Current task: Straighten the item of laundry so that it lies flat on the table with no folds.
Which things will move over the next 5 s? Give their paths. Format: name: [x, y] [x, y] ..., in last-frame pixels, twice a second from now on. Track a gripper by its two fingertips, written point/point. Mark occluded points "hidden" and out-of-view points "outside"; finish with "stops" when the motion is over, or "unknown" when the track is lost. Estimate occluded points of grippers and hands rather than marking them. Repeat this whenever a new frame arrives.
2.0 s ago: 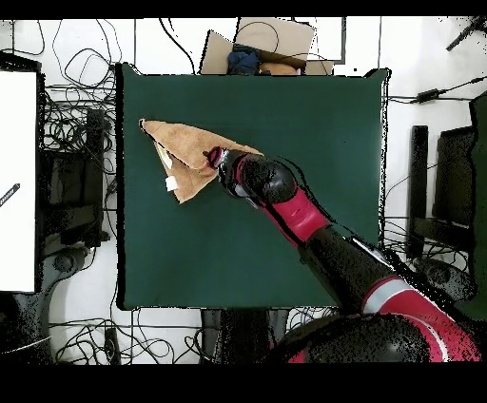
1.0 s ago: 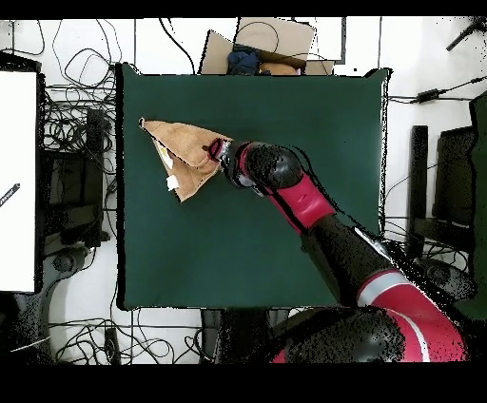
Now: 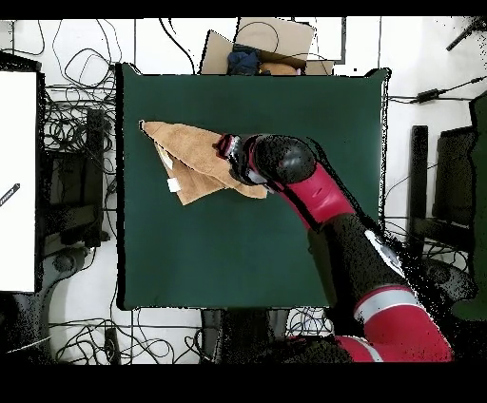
gripper: [218, 145]/[232, 150] [213, 138]/[227, 143] [222, 148]/[236, 154] [217, 155]/[231, 162] [222, 132]/[236, 139] [227, 105]/[241, 112] [225, 103]/[240, 108] [213, 95]/[228, 100] [202, 97]/[216, 101] [190, 102]/[204, 107] [192, 111]/[205, 115]

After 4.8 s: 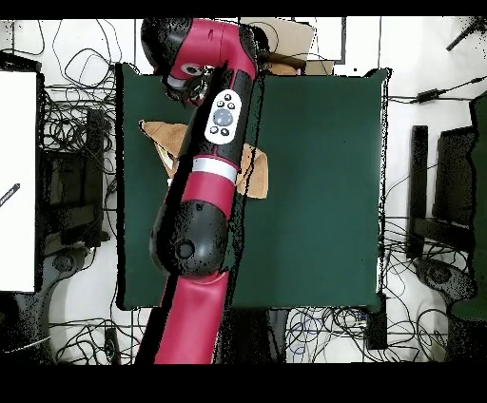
tan towel: [207, 161] [207, 161] [207, 161] [207, 161] [207, 161] [207, 161] [206, 163] [206, 163] [206, 164] [205, 166] [202, 170]
gripper: [188, 106]/[202, 111] [198, 116]/[212, 120] [205, 123]/[217, 127] [207, 125]/[219, 130] [209, 124]/[222, 129] [222, 129]/[233, 135] [233, 145]/[246, 151] [233, 153]/[246, 158] [229, 158]/[242, 162] [224, 164]/[237, 168] [220, 174]/[233, 177]

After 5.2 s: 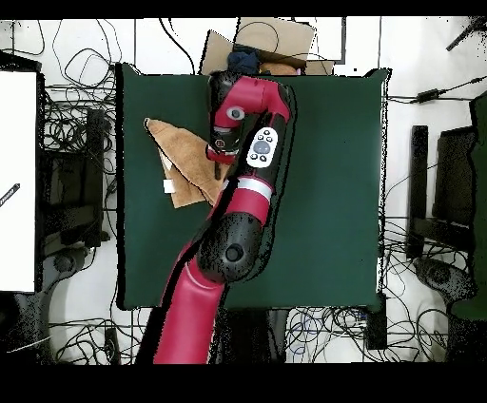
tan towel: [201, 171] [200, 174] [199, 175] [199, 176] [199, 176] [199, 176] [199, 176] [197, 178] [196, 180] [196, 182] [194, 186]
gripper: [218, 180]/[232, 182] [217, 190]/[230, 191] [219, 198]/[232, 200] [222, 206]/[236, 208] [219, 208]/[233, 211] [220, 205]/[234, 208] [217, 202]/[230, 205] [214, 203]/[228, 207] [211, 207]/[224, 211] [209, 210]/[222, 215] [204, 215]/[217, 220]

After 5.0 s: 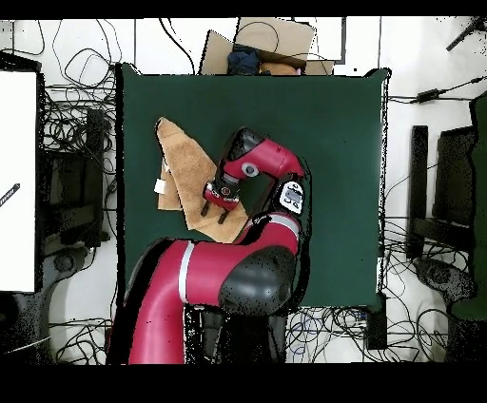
tan towel: [194, 186] [192, 189] [188, 194] [184, 198] [182, 200] [180, 202] [178, 204] [175, 207] [174, 209] stops
gripper: [204, 215]/[217, 220] [199, 220]/[211, 226] [192, 226]/[203, 233] [184, 232]/[195, 239] [178, 234]/[189, 243] [177, 235]/[187, 244] [171, 236]/[179, 247] [162, 237]/[169, 248] [156, 236]/[162, 248] [154, 237]/[161, 249] [159, 242]/[168, 252]

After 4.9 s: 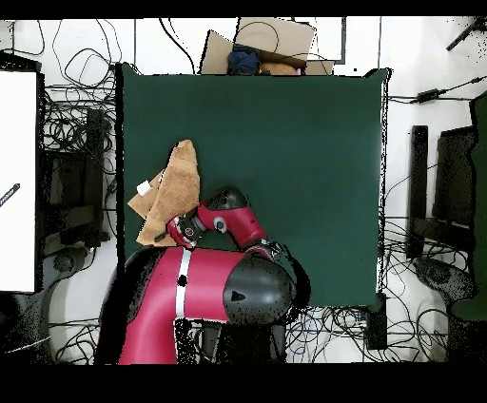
gripper: [156, 241]/[164, 252] [161, 244]/[171, 254] [168, 243]/[179, 253] [167, 234]/[176, 245] [160, 230]/[169, 241] [143, 233]/[154, 243] [122, 230]/[133, 240] [120, 210]/[131, 221] [141, 196]/[151, 206] [168, 189]/[178, 198] [173, 194]/[182, 204]

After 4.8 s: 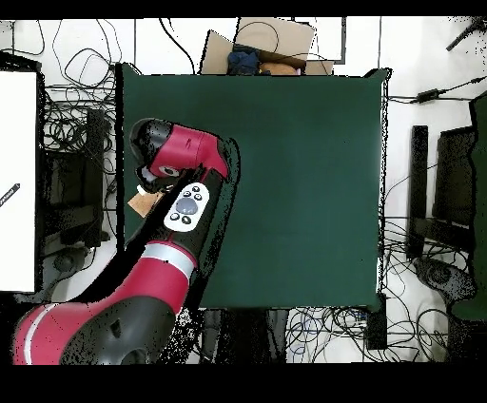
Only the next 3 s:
gripper: [173, 195]/[183, 204] [174, 191]/[183, 201] [175, 196]/[184, 206] [172, 211]/[180, 221] [176, 220]/[185, 231] stops

